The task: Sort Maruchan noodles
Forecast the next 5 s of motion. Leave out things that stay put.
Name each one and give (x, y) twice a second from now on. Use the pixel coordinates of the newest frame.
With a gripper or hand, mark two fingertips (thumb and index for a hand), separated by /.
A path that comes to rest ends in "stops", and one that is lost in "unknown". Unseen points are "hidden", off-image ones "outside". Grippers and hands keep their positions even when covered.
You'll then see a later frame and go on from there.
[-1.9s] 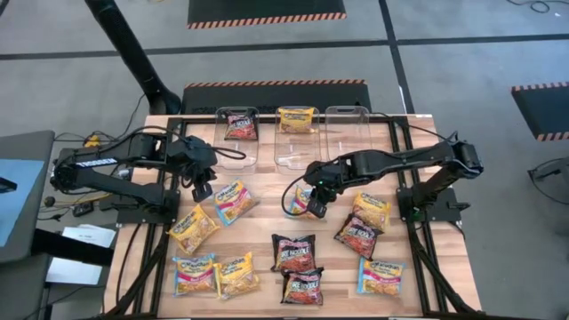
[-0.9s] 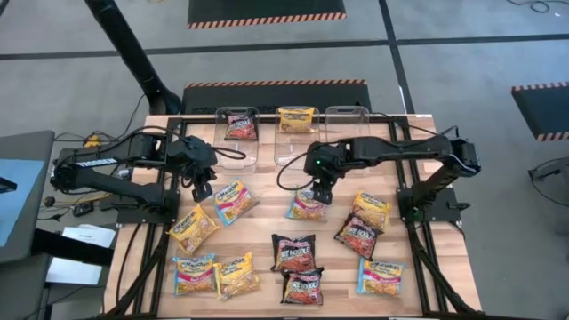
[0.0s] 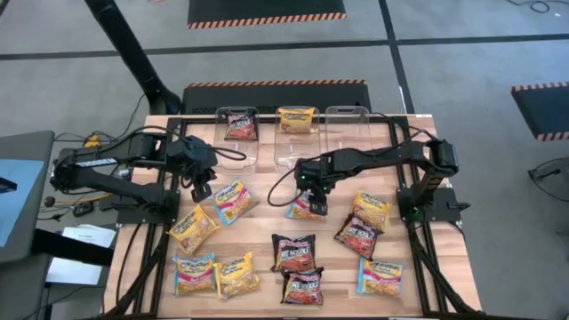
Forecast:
blue Maruchan noodle packet: (307, 205) (307, 205) (309, 205) (309, 207) (309, 207) (312, 198) (324, 172) (339, 138) (343, 132) (346, 125) (348, 121)
robot's left gripper: (215, 173)/(216, 177) (216, 173)/(217, 177) (216, 174)/(217, 177) (216, 173)/(217, 177) (216, 173)/(217, 177) (216, 174)/(217, 177) (216, 174)/(217, 177) (216, 173)/(217, 177) (215, 171)/(217, 174) (214, 164)/(216, 167) (214, 162)/(215, 165)
robot's right gripper: (310, 204)/(311, 194) (307, 209)/(307, 198) (308, 207)/(309, 200) (308, 208)/(308, 207) (307, 211)/(308, 211) (309, 199)/(310, 199) (318, 172)/(318, 171) (337, 131)/(337, 131) (349, 114)/(349, 114) (349, 115)/(349, 115) (344, 122)/(344, 121)

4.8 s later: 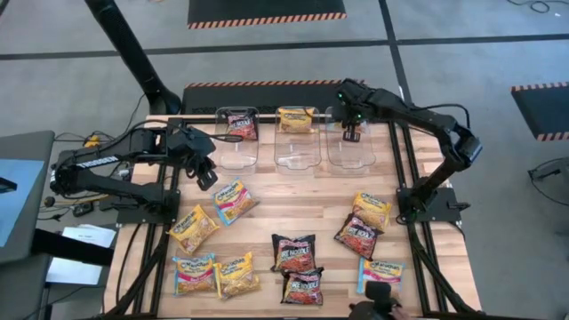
hand on the right: (384, 317)/(392, 307) (383, 317)/(391, 306) (384, 313)/(390, 300) (383, 310)/(390, 296) (382, 308)/(389, 292) (381, 310)/(389, 300) (385, 318)/(393, 310) outside outside outside outside
robot's left gripper: (214, 162)/(216, 165) (214, 162)/(215, 165) (214, 162)/(215, 165) (213, 162)/(215, 165) (213, 163)/(216, 165) (213, 163)/(215, 165) (214, 163)/(216, 166) (214, 165)/(216, 168) (213, 163)/(217, 169) (214, 183)/(218, 189) (219, 214)/(222, 220)
robot's right gripper: (346, 119)/(346, 119) (344, 125)/(344, 125) (344, 123)/(344, 122) (343, 126)/(343, 126) (345, 126)/(346, 122) (343, 128)/(344, 120) (339, 126)/(341, 119) (335, 129)/(338, 122) (334, 140)/(336, 132) (322, 142)/(326, 135) (319, 167)/(323, 159)

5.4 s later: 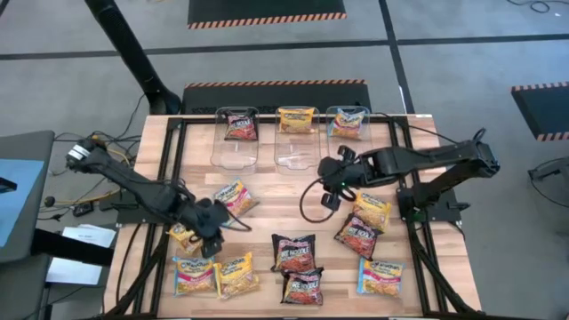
yellow Maruchan noodle packet: (236, 276) (236, 276) (236, 276) (236, 276) (238, 277) (242, 278) (245, 273) (247, 266) stops
robot's left gripper: (223, 234)/(225, 242) (233, 255)/(234, 263) (233, 258)/(235, 265) (233, 262)/(235, 269) (234, 264)/(236, 269) (244, 269)/(244, 269) (248, 264)/(248, 264) (248, 254)/(248, 254) (250, 249)/(250, 252) (252, 241)/(253, 248) (250, 246)/(251, 254)
robot's right gripper: (318, 183)/(321, 175) (320, 192)/(323, 183) (321, 198)/(323, 190) (322, 200)/(324, 192) (322, 201)/(324, 193) (322, 201)/(324, 193) stops

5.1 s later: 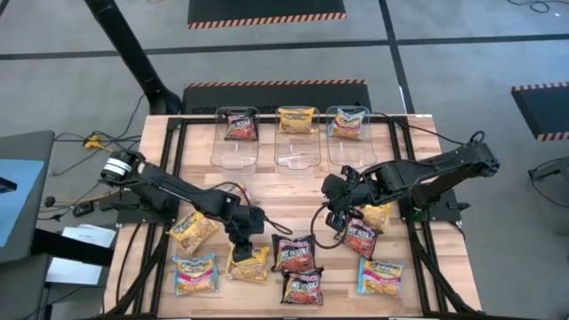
yellow Maruchan noodle packet: (247, 263) (247, 268) (252, 273) (250, 265) (247, 257) stops
robot's left gripper: (249, 247)/(250, 255) (248, 254)/(250, 262) (251, 262)/(251, 262) (248, 255)/(248, 255) (248, 240)/(248, 240) (248, 239)/(248, 239) (248, 239)/(248, 239) (248, 240)/(248, 240) (247, 240)/(247, 242) (250, 231)/(250, 239) (249, 240)/(249, 248)
robot's right gripper: (322, 205)/(325, 197) (323, 205)/(325, 197) (322, 203)/(325, 195) (321, 197)/(324, 190) (320, 178)/(324, 172) (316, 204)/(318, 197) (298, 246)/(298, 239) (285, 257)/(284, 250) (287, 258)/(286, 251) stops

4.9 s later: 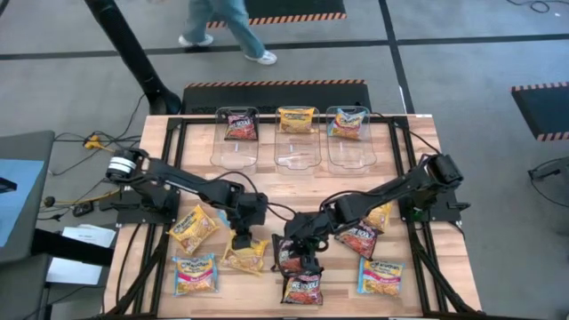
yellow Maruchan noodle packet: (244, 254) (246, 259) (249, 263) (247, 262) (248, 249) (252, 225) (257, 209) stops
robot's left gripper: (249, 237)/(249, 246) (246, 246)/(246, 254) (246, 254)/(246, 254) (248, 255)/(248, 255) (250, 238)/(250, 238) (255, 216)/(255, 216) (258, 202)/(258, 202) stops
robot's right gripper: (289, 258)/(288, 250) (290, 256)/(290, 248) (287, 247)/(288, 240) (286, 245)/(287, 237) (283, 222)/(284, 215) (285, 198)/(286, 192) (283, 190)/(283, 180) (277, 196)/(276, 185) (275, 200)/(274, 188) (270, 206)/(269, 194) (269, 210)/(269, 198)

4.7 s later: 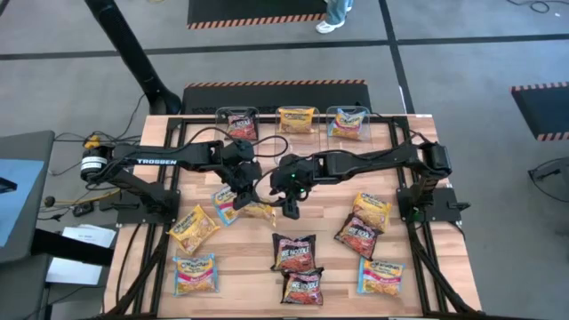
yellow Maruchan noodle packet: (258, 210) (259, 208) (259, 209) (259, 210) (261, 206) (273, 174) (284, 141) (294, 123) stops
hand on the right: outside outside outside outside outside outside outside (345, 318)/(352, 308) (340, 316)/(346, 305) (334, 311)/(340, 299) (333, 309)/(339, 296)
robot's left gripper: (259, 201)/(259, 201) (261, 201)/(261, 201) (262, 199)/(262, 199) (263, 196)/(264, 199) (266, 189)/(267, 193) (261, 160)/(263, 165) (257, 152)/(259, 157) stops
robot's right gripper: (270, 207)/(270, 195) (270, 212)/(271, 200) (267, 203)/(268, 203) (267, 203)/(268, 203) (272, 199)/(272, 199) (280, 185)/(280, 185) (292, 142)/(292, 141) (308, 116)/(308, 116) (305, 123)/(305, 122) stops

